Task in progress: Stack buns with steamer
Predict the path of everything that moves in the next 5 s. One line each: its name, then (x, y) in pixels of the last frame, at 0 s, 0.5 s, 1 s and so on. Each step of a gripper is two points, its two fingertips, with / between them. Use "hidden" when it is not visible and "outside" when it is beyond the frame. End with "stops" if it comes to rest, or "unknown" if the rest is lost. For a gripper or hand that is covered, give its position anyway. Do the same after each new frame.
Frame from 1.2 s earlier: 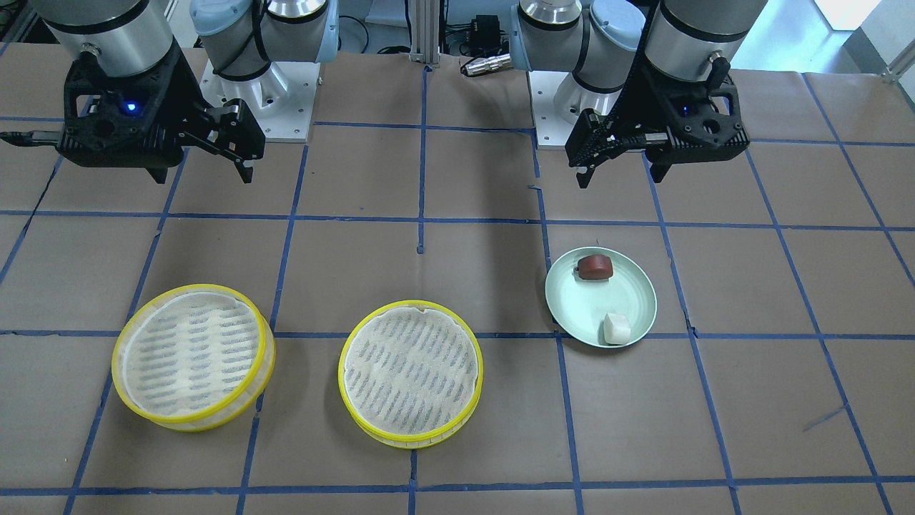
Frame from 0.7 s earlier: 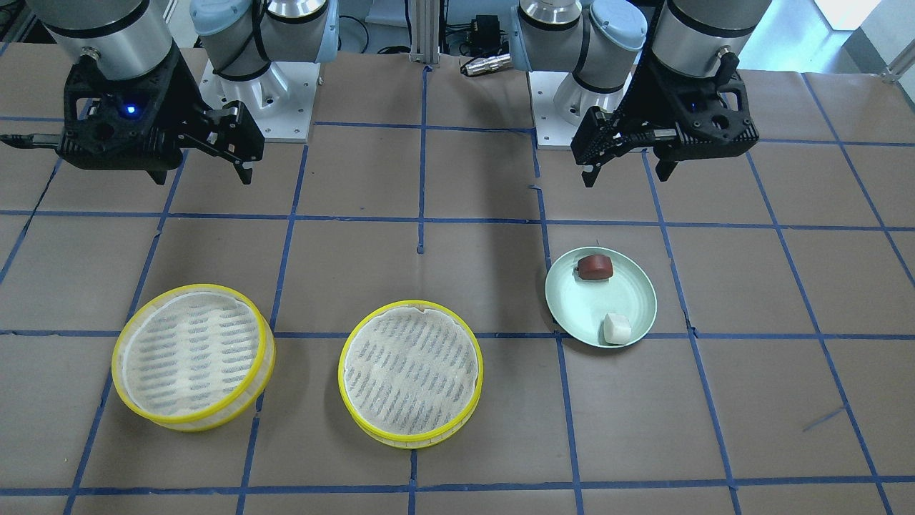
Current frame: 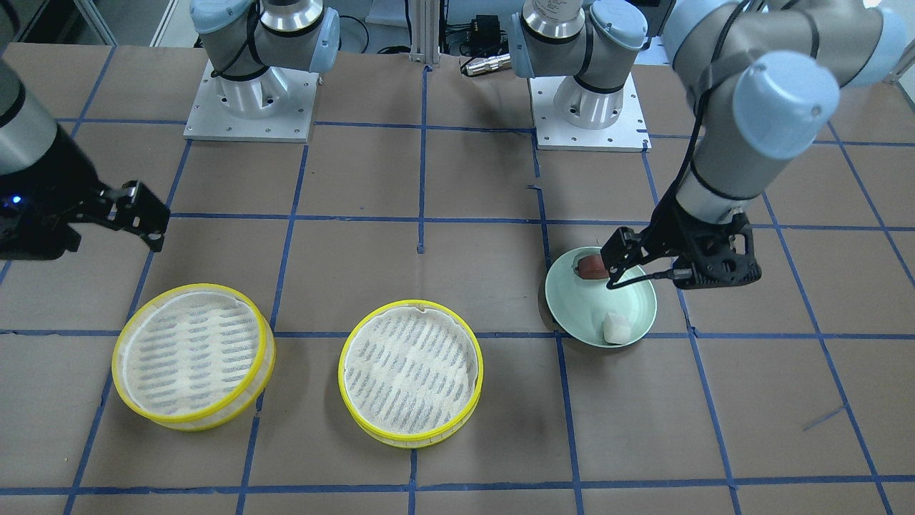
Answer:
yellow-rimmed steamer tray: (193, 356) (193, 356) (193, 356) (193, 356) (193, 356) (191, 353) (195, 351) (231, 356) (268, 361) (339, 358) (402, 354)
white bun: (616, 329) hidden hidden hidden (536, 330) (495, 346) (456, 360) (458, 358) (460, 357) hidden hidden
robot's left gripper: (672, 268)/(613, 272) (640, 322)/(588, 322) (623, 325)/(585, 322) (611, 328)/(608, 328) (567, 327)/(565, 327) (458, 330)/(456, 332) (449, 319)/(426, 343) (520, 321)/(475, 339) (610, 283)/(559, 288) (613, 276)/(569, 278) (599, 274)/(576, 275)
robot's right gripper: (161, 244)/(83, 243) (108, 323)/(36, 324) (122, 332)/(58, 332) (142, 345)/(83, 345) (152, 340)/(101, 341) (139, 341)/(118, 341) (114, 348)/(108, 348) (96, 354)/(90, 353) (210, 336)/(204, 335) (312, 323)/(307, 321) (345, 325)/(339, 324)

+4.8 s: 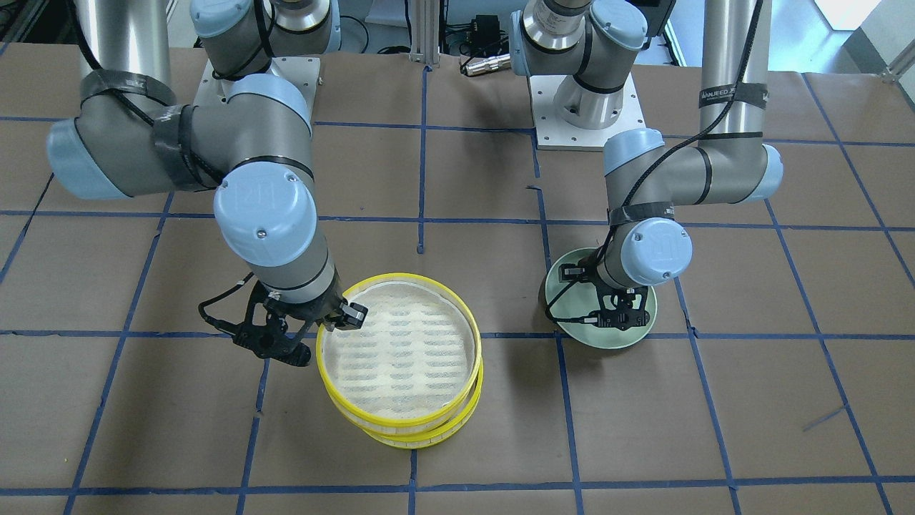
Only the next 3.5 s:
brown bun: hidden hidden hidden hidden hidden (447, 365) (427, 383) (407, 400)
robot's left gripper: (605, 273)/(571, 275) (592, 278)/(587, 278) (606, 299)/(601, 300) (614, 323)/(609, 324) (538, 341)/(535, 344) (458, 348)/(449, 358) (466, 315)/(426, 353) (540, 242)/(484, 262)
robot's right gripper: (340, 324)/(335, 322) (345, 328)/(340, 326) (343, 331)/(338, 330) (340, 336)/(335, 334) (341, 343)/(307, 334) (254, 303)/(187, 294) (237, 201)/(162, 197) (260, 186)/(184, 187)

